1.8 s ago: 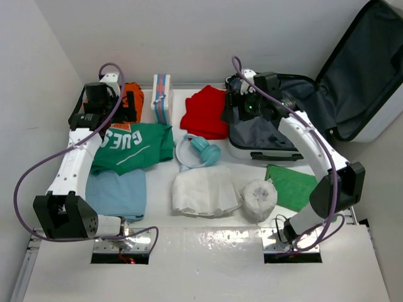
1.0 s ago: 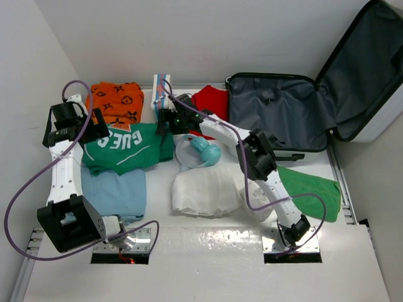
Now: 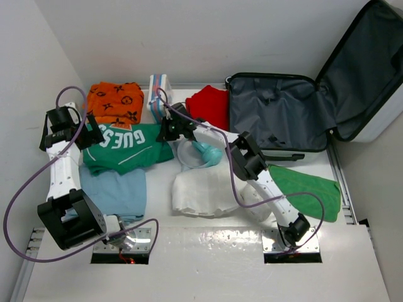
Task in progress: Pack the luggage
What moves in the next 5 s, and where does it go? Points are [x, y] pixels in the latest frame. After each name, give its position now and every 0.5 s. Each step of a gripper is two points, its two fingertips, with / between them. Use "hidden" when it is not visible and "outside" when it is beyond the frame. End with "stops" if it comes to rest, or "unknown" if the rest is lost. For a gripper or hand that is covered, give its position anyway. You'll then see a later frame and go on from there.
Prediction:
green GUESS shirt: [126, 147] [190, 122] [245, 103] [261, 116] [273, 123] stops
orange patterned garment: [114, 105] [114, 105] [114, 105] [114, 105] [114, 105] [114, 105] [114, 105] [114, 105] [116, 125] [119, 134] [121, 139]
robot's left gripper: [77, 147]/[100, 139] [82, 147]/[103, 139] [83, 146]/[104, 138] [84, 146]/[105, 138] [85, 146]/[106, 138] [85, 142]/[106, 136] [104, 123]/[123, 121] [120, 115]/[137, 116] [114, 140]/[114, 140] [126, 149]/[126, 149] [126, 156]/[126, 156]
robot's right gripper: [158, 140]/[159, 140] [179, 98]/[180, 97] [281, 89]/[282, 89] [292, 124]/[292, 124] [305, 111]/[306, 110] [294, 111]/[311, 100] [265, 109]/[284, 102] [244, 116]/[261, 116] [198, 111]/[214, 114] [155, 137]/[171, 132] [157, 157]/[158, 134]

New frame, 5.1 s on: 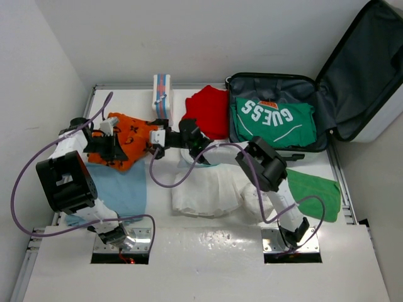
orange patterned garment: [122, 141] [125, 143] [124, 143] [136, 137] [166, 114] [217, 105] [245, 100] [271, 102] [277, 105] stops
robot's left gripper: [127, 158]/[127, 158] [128, 160]/[128, 160] [129, 160]/[130, 160] [101, 132]/[117, 134] [87, 122]/[107, 121] [94, 123]/[113, 121] [103, 125]/[121, 123] [106, 132]/[124, 130] [98, 138]/[118, 135] [98, 143]/[117, 142] [111, 167]/[127, 170]
robot's right gripper: [145, 148]/[147, 125] [142, 164]/[138, 142] [128, 161]/[124, 141] [142, 142]/[142, 139] [169, 87]/[171, 85] [229, 92]/[230, 93] [266, 96]/[267, 97] [292, 96]/[295, 97] [296, 94]/[310, 98] [296, 76]/[302, 76] [227, 120]/[237, 118]

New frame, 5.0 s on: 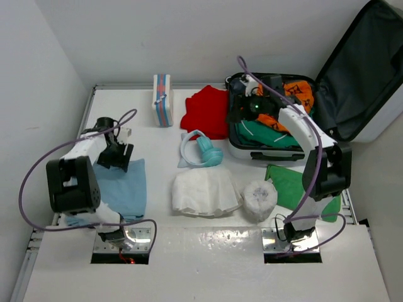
light blue folded garment: [108, 192] [108, 192] [108, 192] [110, 192] [121, 181] [124, 181] [123, 174] [176, 144] [229, 113] [249, 110] [259, 114]
robot's left gripper: [111, 167]/[127, 170] [92, 149]/[105, 162] [106, 164]/[113, 176] [113, 172]/[113, 172] [118, 159]/[119, 159] [121, 160]/[122, 160] [117, 150]/[118, 152] [93, 121]/[101, 126] [96, 122]/[104, 127] [99, 126]/[108, 132] [107, 126]/[119, 134]
robot's right gripper: [227, 120]/[237, 118] [210, 134]/[219, 130] [199, 142]/[208, 138] [183, 137]/[194, 138] [157, 157]/[163, 149] [136, 169]/[140, 156] [125, 157]/[127, 151] [146, 125]/[148, 122] [222, 73]/[225, 73] [260, 117]/[265, 118] [280, 119]/[286, 115]

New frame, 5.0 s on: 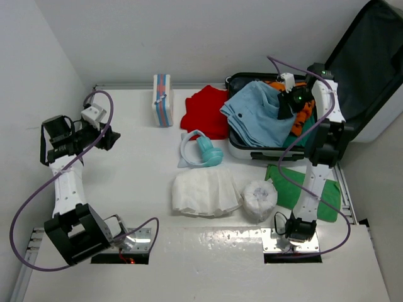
light blue folded garment: [260, 115] [266, 115] [268, 116] [271, 115] [272, 115] [273, 115] [273, 114] [272, 117] [268, 121] stops
robot's left gripper: [107, 126]/[120, 134] [112, 122]/[125, 131] [117, 120]/[130, 130] [115, 116]/[134, 125] [116, 112]/[136, 120] [116, 113]/[136, 122] [115, 115]/[135, 124] [115, 116]/[135, 124] [126, 117]/[144, 126] [147, 83]/[168, 84] [153, 103]/[172, 103]
robot's right gripper: [280, 119]/[286, 114] [290, 122]/[296, 115] [293, 117]/[296, 107] [289, 93]/[304, 75] [251, 104]/[264, 90] [239, 135]/[250, 122] [237, 132]/[247, 119] [245, 127]/[246, 125] [247, 146]/[247, 143] [243, 125]/[252, 114] [247, 122]/[260, 115]

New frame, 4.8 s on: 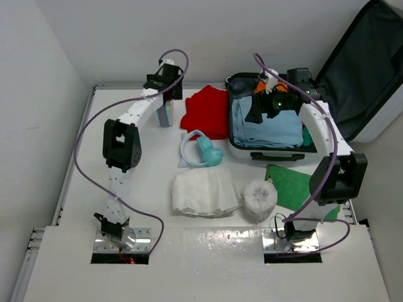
first aid tin box: [162, 101] [162, 101] [163, 95] [168, 85] [172, 82] [182, 88] [236, 79] [256, 87] [256, 94] stops
robot's left gripper: [155, 96]/[175, 95] [154, 104]/[170, 103] [151, 113]/[160, 109] [156, 83]/[157, 81] [167, 94]/[165, 89] [175, 98]/[174, 93] [141, 86]/[146, 80] [142, 93]/[148, 87] [140, 97]/[146, 91] stops
robot's right gripper: [246, 119]/[259, 111] [245, 123]/[258, 117] [241, 102]/[249, 105] [207, 101]/[209, 107] [192, 89]/[192, 90] [185, 92]/[184, 94] [239, 80]/[240, 88] [260, 81]/[261, 91] [257, 86]/[260, 99] [254, 86]/[257, 99] [254, 89]/[257, 109]

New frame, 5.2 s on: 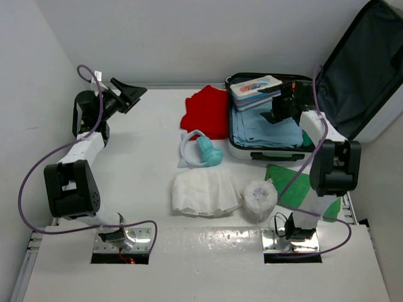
teal cat-ear headphones: [202, 150] [202, 150] [202, 151] [202, 149] [204, 135] [204, 133] [207, 122] [264, 95] [287, 115] [303, 128] [301, 130]
robot's left gripper: [139, 97]/[146, 88] [164, 116]/[174, 117] [177, 145]/[187, 147] [185, 148]/[185, 148] [187, 129]/[187, 129] [189, 132]/[189, 132] [183, 128]/[194, 127] [176, 106]/[194, 105] [172, 119]/[190, 118] [176, 122]/[193, 121] [194, 122]/[205, 120]
robot's right gripper: [259, 92]/[261, 113] [245, 119]/[257, 128] [250, 125]/[264, 130] [226, 139]/[239, 129] [203, 159]/[205, 135] [193, 159]/[190, 143] [205, 144]/[205, 142] [261, 118]/[262, 117] [282, 137]/[283, 136] [282, 140]/[296, 128] [251, 123]/[265, 109]

